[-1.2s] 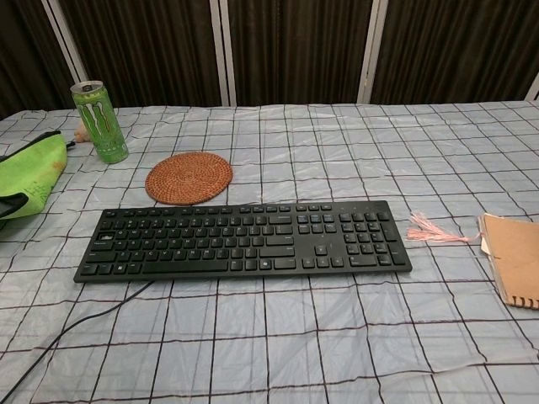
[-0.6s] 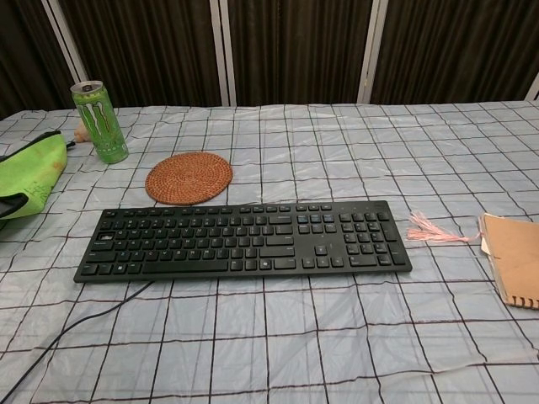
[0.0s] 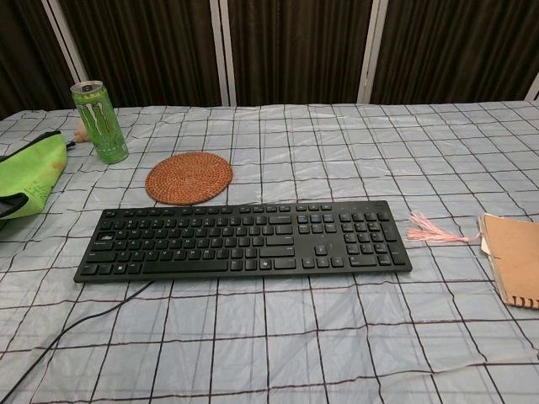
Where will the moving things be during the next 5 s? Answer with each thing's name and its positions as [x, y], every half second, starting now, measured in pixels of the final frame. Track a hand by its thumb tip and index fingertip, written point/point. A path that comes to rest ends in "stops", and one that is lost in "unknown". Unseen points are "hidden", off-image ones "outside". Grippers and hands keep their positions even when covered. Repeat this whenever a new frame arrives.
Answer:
silver and black robot hand: outside [0, 167]/[24, 117] [39, 208]/[98, 173] [84, 227]/[135, 202] [113, 236]/[159, 212] [132, 238]/[176, 215] [134, 246]/[180, 223] [130, 244]/[176, 224] [128, 248]/[174, 226] [126, 247]/[172, 226] [126, 190]/[168, 160]

